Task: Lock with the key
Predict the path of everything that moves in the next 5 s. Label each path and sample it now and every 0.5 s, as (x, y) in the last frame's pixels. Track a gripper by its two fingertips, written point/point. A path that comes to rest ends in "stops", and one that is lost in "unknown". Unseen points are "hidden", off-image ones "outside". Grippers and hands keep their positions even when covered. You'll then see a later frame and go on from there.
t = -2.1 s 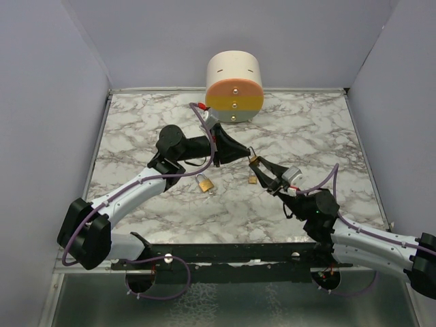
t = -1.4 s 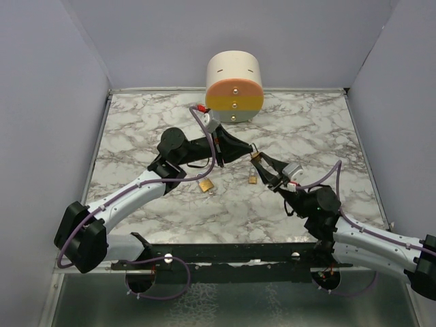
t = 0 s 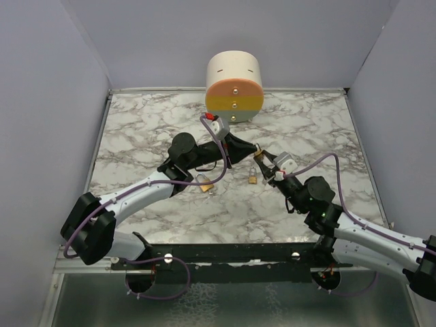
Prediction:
medium brass padlock: (258, 151) (252, 159) (237, 151) (231, 146) (234, 152) (239, 159) (241, 162) (242, 163) (241, 151) (233, 158) (227, 167)
small silver key: hidden hidden (237, 161) (232, 156) (235, 162) (240, 169) hidden hidden hidden (251, 165) (245, 164)
robot's left gripper: (257, 150)/(257, 151) (251, 154)/(251, 155) (235, 142)/(235, 142) (229, 139)/(230, 140) (233, 147)/(233, 148) (237, 152)/(238, 153) (241, 155)/(241, 156) (241, 156)/(241, 156) (239, 148)/(239, 149) (235, 143)/(235, 143) (228, 164)/(229, 164)
robot's right gripper: (255, 155)/(260, 150) (247, 160)/(258, 150) (251, 167)/(264, 157) (263, 147)/(272, 143) (249, 160)/(253, 151) (248, 167)/(250, 160) (245, 171)/(247, 163) (242, 171)/(242, 169) (242, 172)/(242, 171) (248, 171)/(249, 170) (249, 169)/(250, 168)

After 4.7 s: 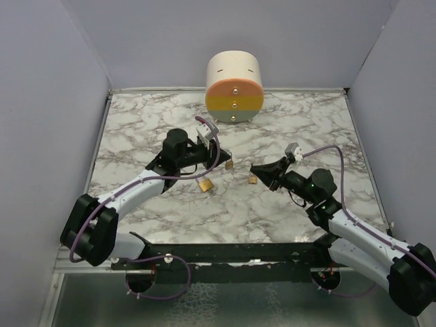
medium brass padlock: (229, 162) (225, 170) (224, 175) (223, 175) (223, 173) (223, 173) (223, 173) (223, 173) hidden hidden hidden
small silver key: (251, 165) (241, 163) (232, 161) (230, 164) (229, 169) hidden hidden hidden hidden hidden hidden
robot's left gripper: (230, 156)/(231, 156) (225, 165)/(225, 165) (224, 165)/(225, 166) (220, 165)/(222, 166) (220, 160)/(224, 162) (219, 158)/(224, 161) (217, 156)/(223, 159) (214, 152)/(220, 155) (196, 149)/(204, 152) (179, 152)/(189, 153) (178, 150)/(187, 150)
robot's right gripper: (251, 168)/(252, 167) (243, 168)/(244, 168) (231, 162)/(232, 161) (231, 167)/(232, 167) (230, 173)/(231, 173) (227, 171)/(228, 170) (227, 170)/(229, 169) (228, 170)/(231, 168) (211, 181)/(219, 174) (201, 183)/(214, 169) (198, 185)/(211, 171)

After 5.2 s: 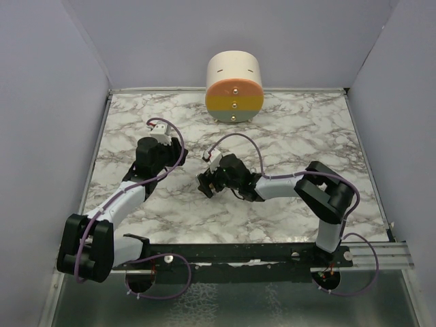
large brass padlock: (204, 183) (204, 184) (200, 186) (198, 187) (196, 189) (195, 188) (191, 184) stops
large padlock's silver key: (211, 193) (211, 193) (209, 193) (206, 194) (204, 196) (203, 195) (198, 190) stops
robot's left gripper: (178, 149)/(187, 150) (178, 149)/(187, 150) (177, 149)/(187, 150) (177, 149)/(187, 149) (177, 149)/(187, 150) (177, 149)/(187, 150) (176, 147)/(185, 147) (164, 145)/(174, 144) (161, 144)/(172, 143) stops
robot's right gripper: (199, 188)/(211, 174) (200, 190)/(211, 178) (201, 183)/(205, 180) (202, 184)/(203, 183) (199, 187)/(204, 182) (195, 186)/(199, 181) (191, 181)/(198, 175) (190, 176)/(196, 171) (187, 174)/(192, 168) (188, 177)/(193, 171) (189, 177)/(192, 174)

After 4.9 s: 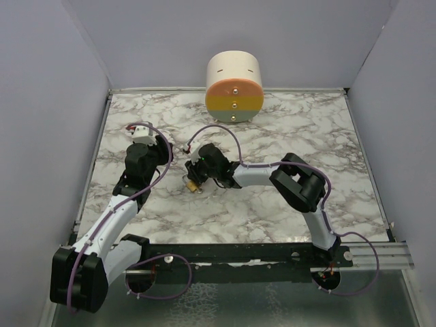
large brass padlock: (191, 184) (195, 186) (196, 175) (201, 164) (220, 160) (227, 168) (226, 173) (225, 175) (225, 175) (228, 175) (225, 165)
robot's left gripper: (159, 144)/(171, 143) (159, 144)/(171, 143) (161, 142)/(172, 141) (176, 141)/(187, 144) (198, 141)/(205, 153) (213, 145)/(214, 163) (221, 158)/(220, 172) (223, 161)/(222, 169) (224, 161)/(223, 170) (224, 167)/(224, 167) (222, 158)/(222, 159)
robot's right gripper: (188, 178)/(192, 173) (191, 177)/(192, 176) (194, 167)/(195, 166) (202, 160)/(203, 159) (224, 148)/(225, 147) (230, 161)/(231, 159) (228, 166)/(229, 165) (226, 169)/(226, 167) (226, 168)/(227, 167) (227, 167)/(228, 165) (228, 163)/(245, 141)

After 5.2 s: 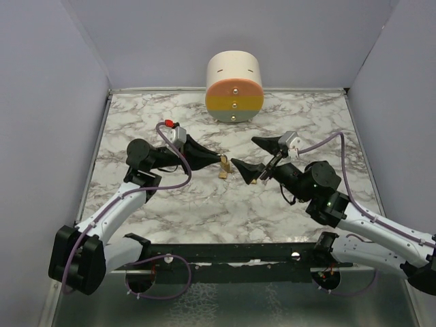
robot's right gripper: (232, 158)/(251, 138) (222, 165)/(237, 147) (217, 164)/(228, 151) (217, 161)/(225, 151) (219, 158)/(222, 155) (223, 164)/(225, 159) (219, 169)/(221, 164) (219, 174)/(221, 169) stops

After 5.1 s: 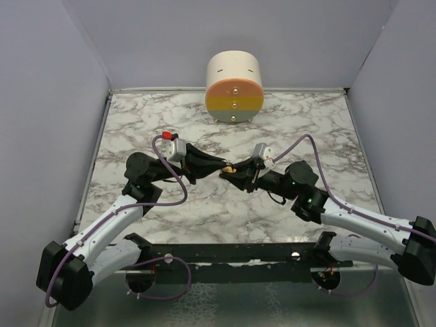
large brass padlock: (228, 168) (230, 166) (231, 166) (232, 167) (232, 170) (234, 167) (236, 161) (245, 181) (244, 188) (238, 188) (235, 187)
robot's left gripper: (227, 162)/(227, 163) (230, 161)/(230, 162) (230, 165)/(230, 165) (231, 164)/(231, 164) (232, 166)/(232, 166) (232, 165)/(232, 166) (237, 160)/(238, 161) (246, 181)/(246, 181) (243, 189)/(244, 190) (238, 188)/(238, 189) (233, 181)/(233, 182)
robot's right gripper: (220, 173)/(221, 168) (220, 169)/(222, 164) (222, 171)/(224, 166) (221, 174)/(223, 169) (222, 174)/(224, 169) (224, 171)/(225, 166) (228, 166)/(230, 161) (242, 185)/(244, 180) (240, 193)/(241, 188) (234, 191)/(236, 187) (228, 184)/(229, 180)

